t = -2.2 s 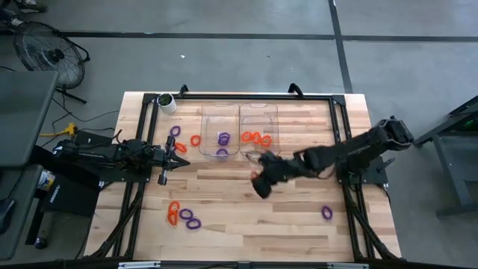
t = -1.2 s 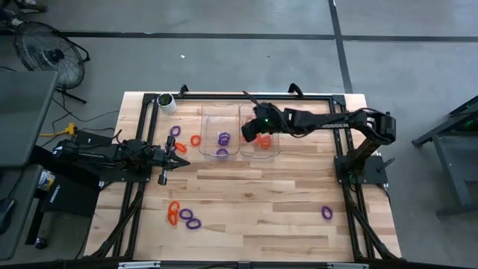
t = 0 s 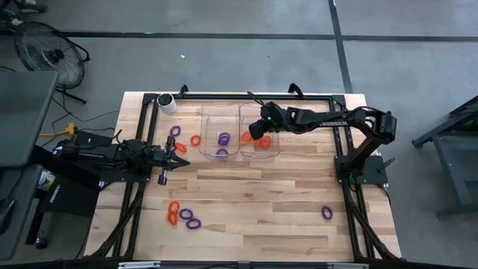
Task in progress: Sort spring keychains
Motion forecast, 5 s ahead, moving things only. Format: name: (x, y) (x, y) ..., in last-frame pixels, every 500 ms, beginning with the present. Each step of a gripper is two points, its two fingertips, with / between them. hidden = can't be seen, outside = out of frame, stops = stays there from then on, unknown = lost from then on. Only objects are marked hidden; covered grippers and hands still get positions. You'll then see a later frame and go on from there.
robot's right gripper: (255, 124)/(259, 122) (259, 123)/(263, 121) (270, 141)/(272, 139) (297, 182)/(298, 181) (322, 203)/(323, 203) (327, 212)/(331, 210) (322, 214)/(333, 209) (319, 217)/(329, 212) (317, 217)/(327, 213) (322, 215)/(326, 214) (324, 215)/(324, 215)

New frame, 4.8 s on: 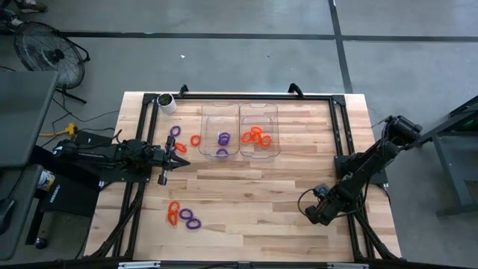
purple spring keychain ring: hidden hidden (282, 179) (254, 147) (235, 130) (227, 136) (230, 147) (231, 151) stops
robot's right gripper: (324, 215)/(324, 215) (317, 215)/(317, 215) (285, 188)/(285, 188) (249, 147)/(249, 147) (230, 133)/(230, 133) (225, 134)/(225, 134) (225, 136)/(226, 132) (225, 133)/(227, 127) (233, 129)/(233, 128) (258, 142)/(258, 142) (271, 157)/(271, 157)

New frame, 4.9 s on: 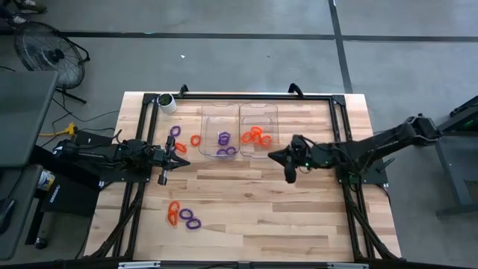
robot's right gripper: (268, 154)/(268, 154) (276, 161)/(276, 161) (288, 162)/(288, 162) (294, 164)/(294, 164) (303, 168)/(303, 168) (299, 161)/(299, 161) (298, 157)/(298, 157) stops

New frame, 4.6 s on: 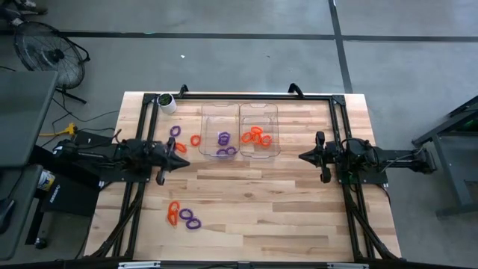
robot's left gripper: (189, 163)/(189, 163) (189, 158)/(189, 158) (184, 143)/(184, 143) (182, 136)/(182, 136) (180, 138)/(180, 138) (177, 136)/(181, 138) (177, 131)/(181, 135) (177, 133)/(181, 138) (176, 131)/(180, 136) (177, 131)/(181, 136) (179, 136)/(179, 137)

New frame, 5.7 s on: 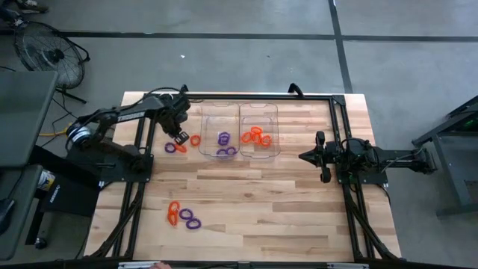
purple spring keychain ring: hidden (198, 124) (208, 124) (215, 134) (217, 138) stops
robot's left gripper: (178, 133)/(178, 133) (195, 127)/(195, 127) (208, 129)/(208, 129) (212, 127)/(214, 129) (207, 126)/(210, 129) (188, 128)/(191, 132) (188, 130)/(190, 133) (189, 133)/(192, 135) (192, 135)/(195, 137) (190, 135)/(193, 136) (188, 136)/(191, 137)

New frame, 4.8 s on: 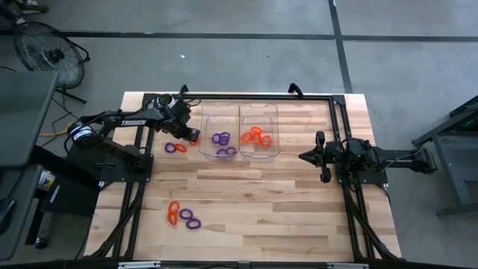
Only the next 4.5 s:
orange spring keychain ring: (194, 140) (192, 138) (190, 137) (190, 137) (188, 136) (185, 132) (190, 125) (205, 122) (232, 125) (249, 133)
robot's left gripper: (190, 136)/(193, 137) (185, 136)/(188, 137) (181, 135)/(184, 136) (182, 135)/(183, 136) (182, 135)/(182, 135) (181, 129)/(181, 129) (186, 122)/(186, 122) (200, 118)/(200, 118) (230, 121)/(230, 121) (249, 128)/(249, 128)

